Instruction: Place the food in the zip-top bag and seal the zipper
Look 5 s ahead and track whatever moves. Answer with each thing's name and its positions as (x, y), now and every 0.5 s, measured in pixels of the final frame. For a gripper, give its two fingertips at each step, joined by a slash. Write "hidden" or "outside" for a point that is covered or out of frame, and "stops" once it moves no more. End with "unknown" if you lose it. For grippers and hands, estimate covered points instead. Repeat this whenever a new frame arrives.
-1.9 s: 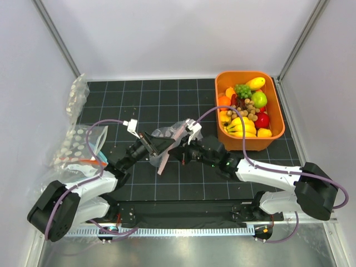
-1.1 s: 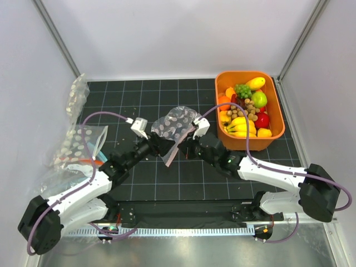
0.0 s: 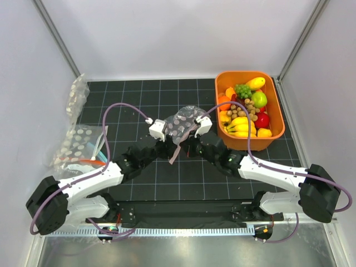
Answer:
polka-dot zip-top bag with pink zipper: (181, 129) (179, 132) (179, 130) (182, 128) (179, 129) (179, 132) (178, 136) (173, 142) (161, 140) (152, 139) (160, 136)
robot's left gripper: (168, 142)/(176, 145) (171, 141)/(179, 144) (175, 144)/(177, 145) (172, 142)/(172, 142) (175, 143)/(175, 143) (179, 148)/(179, 148) (170, 144)/(175, 146) (169, 143)/(170, 143) (152, 136)/(152, 136) (154, 130)/(156, 130) (148, 134)/(161, 137)
robot's right gripper: (181, 144)/(181, 144) (181, 143)/(181, 143) (181, 144)/(181, 144) (181, 143)/(183, 143) (180, 142)/(189, 140) (189, 136)/(192, 136) (184, 142)/(185, 142) (179, 145)/(179, 145) (185, 138)/(185, 138) (182, 140)/(182, 140) (186, 141)/(187, 141)

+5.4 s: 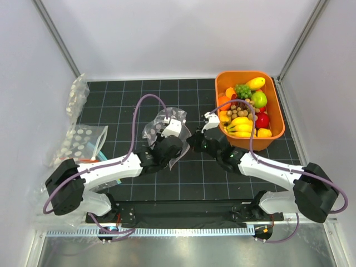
polka-dot zip-top bag with pink zipper: (167, 135) (160, 132) (161, 131) (163, 127) (154, 126) (157, 131) (159, 132) (161, 132) (162, 134) (162, 134) (160, 137)
bunch of brown longans: (243, 110) (243, 110) (243, 110) (243, 110) (243, 110) (243, 110) (243, 110) (243, 110) (244, 108) (242, 103) (226, 102)
robot's left gripper: (163, 139)/(166, 140) (161, 137)/(161, 137) (153, 135)/(153, 135) (156, 137)/(156, 137) (150, 132)/(150, 132) (161, 138)/(161, 138) (165, 140)/(165, 140) (166, 140)/(166, 140) (165, 141)/(165, 141) (166, 142)/(166, 142) (162, 141)/(162, 141)
robot's right gripper: (188, 139)/(189, 139) (188, 139)/(191, 139) (188, 135)/(202, 134) (203, 124)/(221, 126) (218, 120)/(238, 124) (238, 116)/(252, 123) (248, 118)/(248, 118) (235, 112)/(253, 122) (242, 113)/(251, 119) (247, 106)/(250, 108) (228, 107)/(231, 108)

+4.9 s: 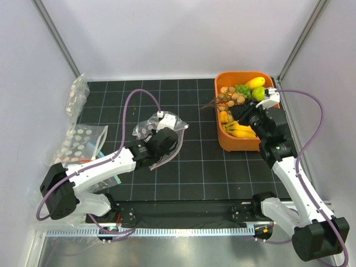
polka-dot zip-top bag with pink zipper: (161, 137) (154, 137) (158, 131) (162, 132) (165, 136) (163, 138) (160, 137) (158, 136) (157, 136) (156, 135) (155, 135)
bunch of brown longans: (229, 101) (209, 112) (201, 119) (195, 123) (191, 127) (189, 127) (186, 134) (185, 146) (185, 150) (183, 150) (183, 151)
robot's left gripper: (163, 142)/(163, 142) (160, 140)/(160, 140) (167, 130)/(167, 130) (171, 131)/(171, 131) (176, 135)/(176, 135) (172, 134)/(172, 134) (171, 135)/(171, 135) (172, 134)/(172, 134) (172, 135)/(172, 135) (172, 136)/(172, 136) (171, 141)/(171, 141)
robot's right gripper: (231, 107)/(234, 107) (212, 115)/(215, 114) (205, 122)/(208, 121) (200, 127)/(203, 126) (196, 130)/(198, 129) (194, 129)/(197, 128) (192, 132)/(192, 131) (187, 135)/(188, 135) (185, 132)/(202, 126) (188, 146)/(206, 145) (184, 150)/(200, 152)

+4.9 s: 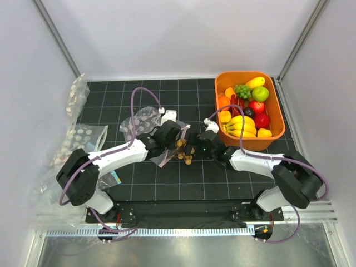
polka-dot zip-top bag with pink zipper: (155, 135) (154, 136) (155, 140) (163, 137) (166, 144) (167, 149) (167, 154) (167, 152) (165, 146) (163, 142) (165, 143)
bunch of brown longans: (183, 150) (181, 153) (182, 152) (179, 153) (187, 153) (191, 157) (194, 157) (191, 155) (189, 154) (185, 158) (189, 159)
robot's left gripper: (171, 140)/(171, 140) (173, 147)/(173, 147) (175, 146)/(175, 146) (182, 148)/(182, 148) (183, 149)/(183, 149) (184, 151)/(184, 151) (192, 154)/(192, 154) (190, 151)/(190, 151) (186, 149)/(186, 149) (190, 149)/(190, 149) (196, 149)/(196, 149)
robot's right gripper: (185, 150)/(201, 151) (181, 150)/(187, 151) (181, 148)/(185, 148) (182, 150)/(186, 149) (186, 143)/(190, 142) (185, 144)/(189, 143) (191, 145)/(195, 144) (189, 143)/(194, 144) (189, 146)/(193, 145) (183, 151)/(187, 151) (194, 153)/(199, 153)

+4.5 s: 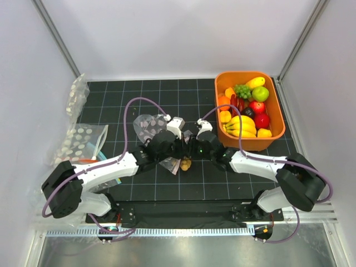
polka-dot zip-top bag with pink zipper: (163, 142) (165, 143) (167, 144) (166, 144) (166, 144) (175, 130) (170, 134) (166, 137) stops
bunch of brown longans: (185, 158) (189, 159) (192, 161) (191, 159) (191, 159) (179, 153) stops
robot's right gripper: (183, 151)/(187, 151) (193, 152)/(198, 152) (190, 147)/(204, 148) (202, 152)/(206, 153) (205, 164)/(205, 164) (182, 160)/(182, 160) (186, 152)/(186, 152) (187, 150)/(187, 150) (193, 146)/(199, 146) (195, 143)/(203, 144) (190, 143)/(200, 143)

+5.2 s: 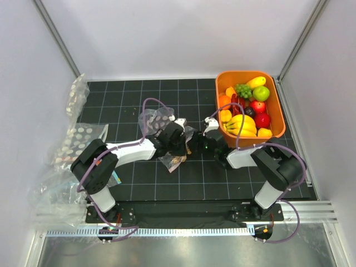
polka-dot zip-top bag with pink zipper: (167, 136) (163, 140) (160, 136) (163, 133) (165, 131) (165, 131) (165, 131) (167, 131) (168, 131) (163, 129) (165, 133)
bunch of brown longans: (180, 153) (178, 152) (176, 151) (175, 143) (174, 136) (170, 136) (167, 136) (167, 134) (166, 134) (162, 137) (167, 143)
robot's left gripper: (186, 152)/(186, 152) (186, 152)/(186, 152) (180, 150)/(180, 150) (173, 142)/(173, 142) (165, 122)/(165, 122) (159, 122)/(159, 122) (157, 116)/(157, 116) (162, 117)/(162, 117) (161, 123)/(161, 123) (155, 117)/(155, 117) (153, 118)/(153, 118)
robot's right gripper: (188, 143)/(198, 142) (181, 138)/(185, 138) (187, 138)/(187, 138) (192, 140)/(192, 140) (188, 126)/(188, 126) (190, 135)/(190, 135) (186, 132)/(186, 132) (191, 122)/(191, 122) (187, 114)/(187, 114) (182, 111)/(182, 111) (182, 117)/(182, 117)

